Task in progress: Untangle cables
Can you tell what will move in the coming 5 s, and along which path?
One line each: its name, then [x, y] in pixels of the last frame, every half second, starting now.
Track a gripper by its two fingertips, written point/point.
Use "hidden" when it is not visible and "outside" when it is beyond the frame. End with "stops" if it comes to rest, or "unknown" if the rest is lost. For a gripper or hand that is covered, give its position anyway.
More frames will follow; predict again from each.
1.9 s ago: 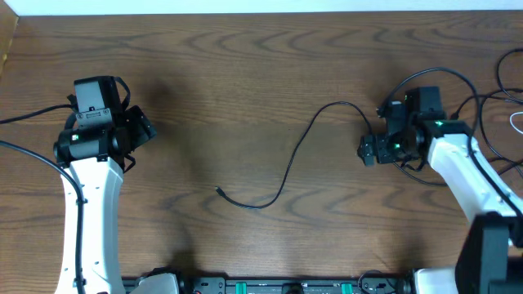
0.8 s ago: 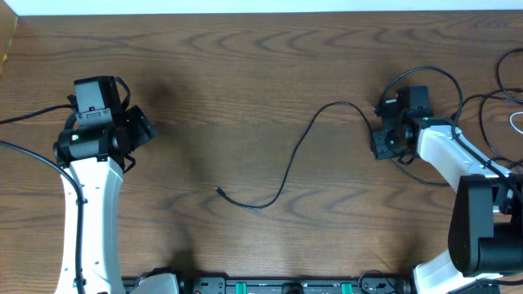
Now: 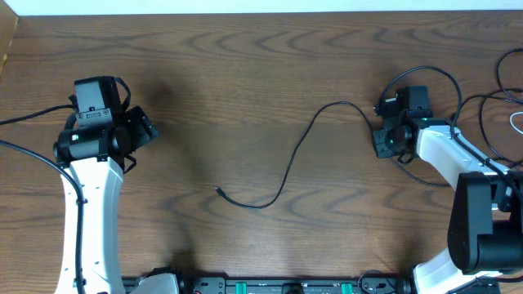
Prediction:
long black cable: [363, 144] [369, 140] [382, 131] [416, 121] [442, 111] [465, 101] [488, 91] [480, 87] [480, 90] [480, 114] [480, 119]
robot's right gripper: [379, 144]/[387, 142] [383, 145]/[383, 145] [403, 133]/[403, 133] [464, 120]/[464, 120] outside outside outside outside outside outside outside

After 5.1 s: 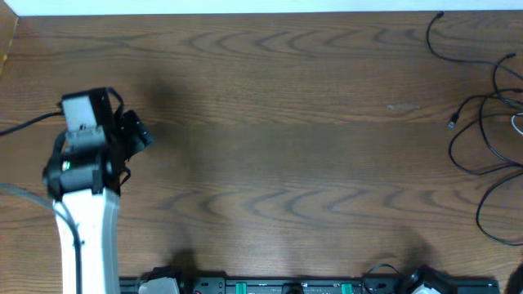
robot's left gripper: [94, 152]/[132, 128] [63, 180]/[106, 148] [52, 210]/[96, 176] [60, 212]/[104, 179] [110, 194]/[148, 174] [128, 173]/[161, 154] [178, 155]/[208, 151] [168, 171]/[201, 167] [155, 173]/[190, 168] [155, 173]/[191, 168] [159, 178]/[194, 172]
robot's right gripper: outside [516, 233]/outside [498, 238]/outside [455, 250]/[505, 288] stops

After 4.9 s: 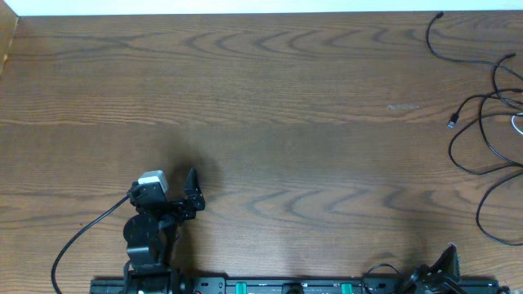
robot's right gripper: [456, 250]/[505, 288] [456, 250]/[505, 288] [456, 250]/[505, 288] [456, 250]/[505, 288] [456, 250]/[505, 288] [456, 250]/[505, 288] [461, 248]/[512, 286] [493, 196]/outside [420, 167]/[476, 157] [380, 170]/[426, 155] [374, 175]/[416, 163]

